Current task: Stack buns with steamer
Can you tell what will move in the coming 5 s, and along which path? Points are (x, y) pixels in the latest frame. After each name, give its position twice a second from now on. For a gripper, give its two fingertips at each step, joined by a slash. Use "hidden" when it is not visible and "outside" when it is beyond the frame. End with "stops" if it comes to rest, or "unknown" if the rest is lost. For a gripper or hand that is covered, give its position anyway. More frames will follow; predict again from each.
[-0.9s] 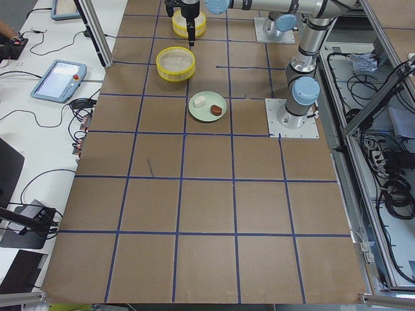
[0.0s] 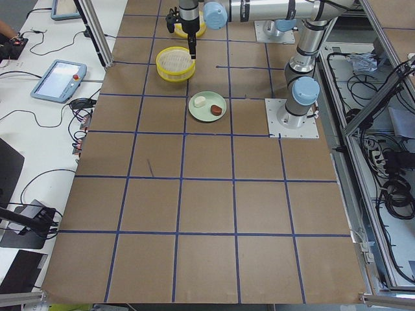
white bun: (200, 102) (200, 102) (199, 100) (197, 97) (195, 94) (189, 84) (181, 71) (176, 65) (176, 66) (176, 66) hidden
left gripper: (193, 59)/(193, 54) (196, 89)/(195, 84) (197, 100)/(196, 95) (196, 97)/(196, 92) (196, 94)/(195, 90) (190, 84)/(189, 80) (182, 71)/(181, 67) (178, 67)/(178, 62) (182, 73)/(181, 68) (192, 92)/(192, 86) (202, 106)/(204, 96)

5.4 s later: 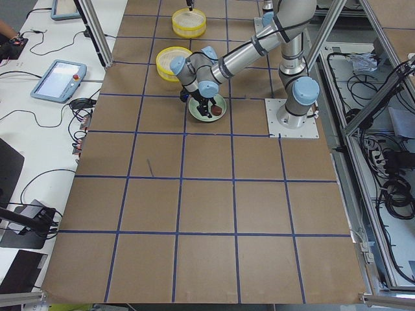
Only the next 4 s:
brown bun: (216, 110) (216, 110) (205, 97) (186, 74) hidden hidden hidden hidden (173, 67)
yellow steamer tier: (189, 23) (189, 23) (187, 21) (185, 17) (183, 15) (182, 14) (182, 15) (184, 16) (186, 18)
left gripper: (210, 117)/(215, 104) (213, 114)/(215, 106) (203, 99)/(205, 94) (184, 76)/(186, 71) (179, 66)/(181, 61) (175, 57)/(177, 52) (173, 56)/(175, 51) (173, 62)/(175, 57) (172, 68)/(175, 63)
right gripper: (191, 11)/(191, 7) (189, 13)/(189, 10) (187, 12)/(187, 10) (185, 8)/(185, 6) (184, 7)/(184, 4) (183, 6)/(183, 3) (184, 6)/(184, 3) (186, 8)/(186, 5) (188, 9)/(188, 7)

